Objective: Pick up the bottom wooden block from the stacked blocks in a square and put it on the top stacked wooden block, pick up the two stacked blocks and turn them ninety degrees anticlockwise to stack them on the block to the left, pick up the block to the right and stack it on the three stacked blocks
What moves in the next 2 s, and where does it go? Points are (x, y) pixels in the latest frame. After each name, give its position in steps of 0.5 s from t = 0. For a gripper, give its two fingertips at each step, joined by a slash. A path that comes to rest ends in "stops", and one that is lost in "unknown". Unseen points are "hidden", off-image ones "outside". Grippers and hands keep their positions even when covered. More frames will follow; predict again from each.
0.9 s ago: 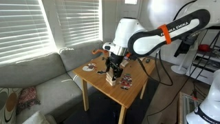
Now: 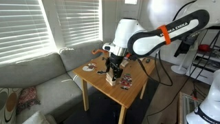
gripper: (108, 73)/(113, 80) (107, 72)/(114, 80) (109, 68)/(114, 77) (113, 64)/(113, 72) (116, 64)/(111, 69)

